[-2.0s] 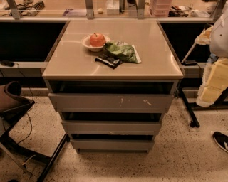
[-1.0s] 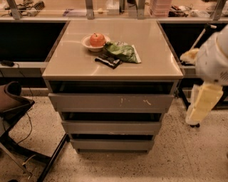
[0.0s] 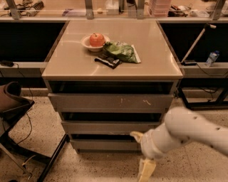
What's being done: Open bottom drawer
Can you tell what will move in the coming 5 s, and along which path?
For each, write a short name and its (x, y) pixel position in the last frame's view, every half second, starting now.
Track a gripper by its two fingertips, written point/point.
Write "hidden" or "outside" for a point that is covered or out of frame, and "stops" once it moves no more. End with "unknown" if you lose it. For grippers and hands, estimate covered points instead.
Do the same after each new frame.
robot gripper: (131, 134)/(140, 181) (127, 147)/(134, 181) (123, 160)/(128, 181) (121, 166)/(125, 181) (125, 160)/(123, 181) (130, 152)/(121, 181) (132, 147)/(122, 177) (131, 143)/(120, 173) (131, 138)/(119, 167) (132, 136)/(119, 163) (132, 135)/(118, 160)

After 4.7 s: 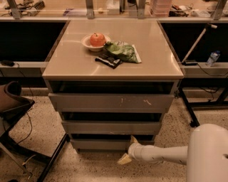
grey drawer: (112, 143) (112, 143) (112, 143) (112, 143) (112, 143) (112, 143) (112, 144) (112, 145) (112, 147) stops
robot gripper: (132, 135)/(118, 163) (132, 135)/(117, 158) (131, 134)/(116, 156) (129, 134)/(115, 156) (128, 134)/(115, 153) (127, 136)/(117, 149) (126, 138)/(117, 148) (124, 139)/(117, 150) (123, 142)/(117, 152) (122, 143)/(117, 154) (123, 144)/(118, 154)

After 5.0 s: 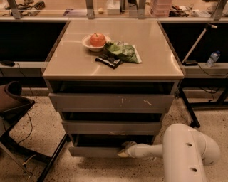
grey drawer: (112, 148) (112, 149) (113, 150) (112, 151) (112, 152) (112, 153) (112, 154) (112, 156) (112, 157) (112, 158) (112, 159)
robot gripper: (123, 144)/(118, 154) (123, 146)/(118, 156) (124, 149)/(118, 159) (124, 151)/(118, 161) (124, 153)/(118, 164) (124, 154)/(119, 164) (124, 156)/(119, 166) (123, 159)/(119, 170) (123, 162)/(119, 173) (123, 164)/(119, 175) (123, 166)/(120, 177)

